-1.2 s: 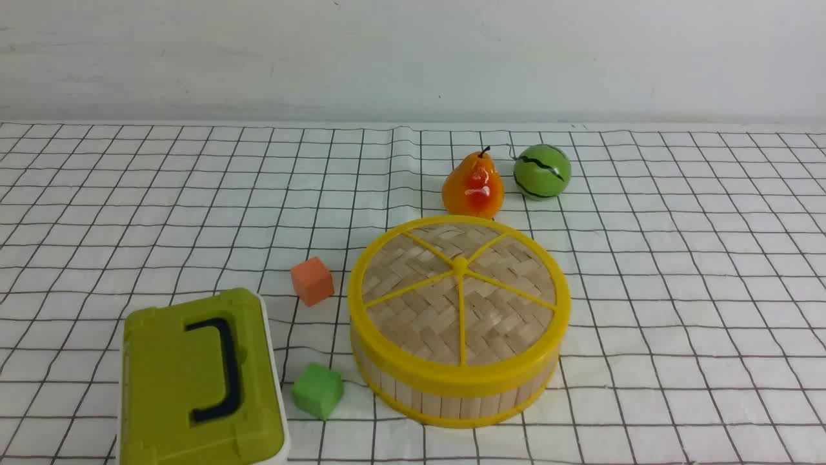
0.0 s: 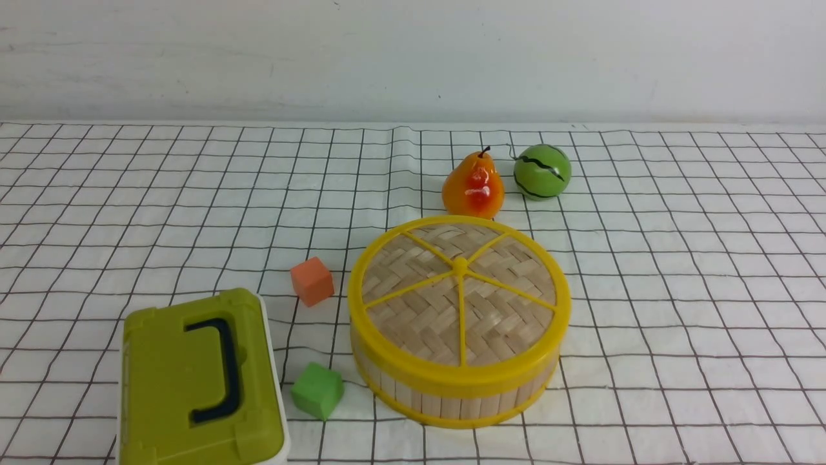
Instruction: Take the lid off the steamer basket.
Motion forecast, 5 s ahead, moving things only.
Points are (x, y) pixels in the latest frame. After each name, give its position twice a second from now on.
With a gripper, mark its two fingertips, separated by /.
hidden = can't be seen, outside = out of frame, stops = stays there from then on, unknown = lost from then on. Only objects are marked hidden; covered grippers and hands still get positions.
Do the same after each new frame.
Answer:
yellow-rimmed woven steamer lid: (460, 301) (460, 301) (460, 301) (460, 301) (460, 301) (460, 301) (460, 301) (460, 299) (479, 271) (642, 262) (692, 304)
robot's right gripper: outside outside outside outside (766, 283)/(766, 283) (599, 229)/(602, 227) (456, 241)/(490, 225) (428, 262)/(447, 250) (441, 234)/(451, 228) (664, 169)/(677, 166) (672, 255)/(683, 254)

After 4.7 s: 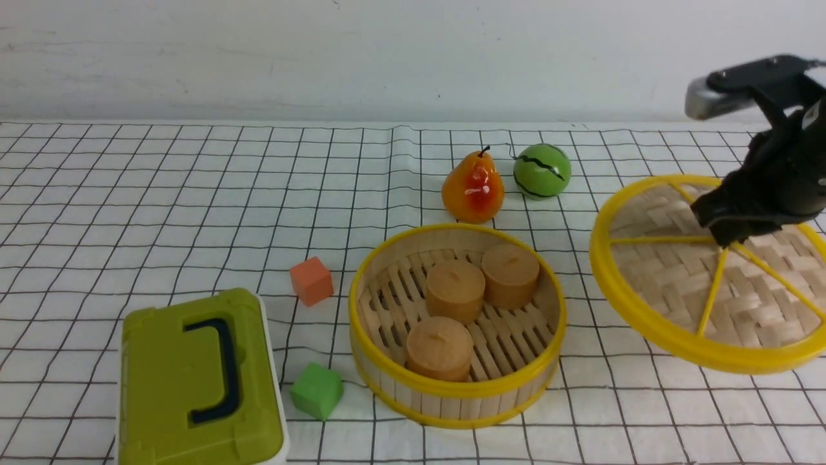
yellow-rimmed woven steamer lid: (720, 273) (672, 324) stops
robot's right gripper: (695, 209)/(708, 207) (655, 272)/(666, 271) (661, 249)/(686, 248) outside outside outside outside outside stops

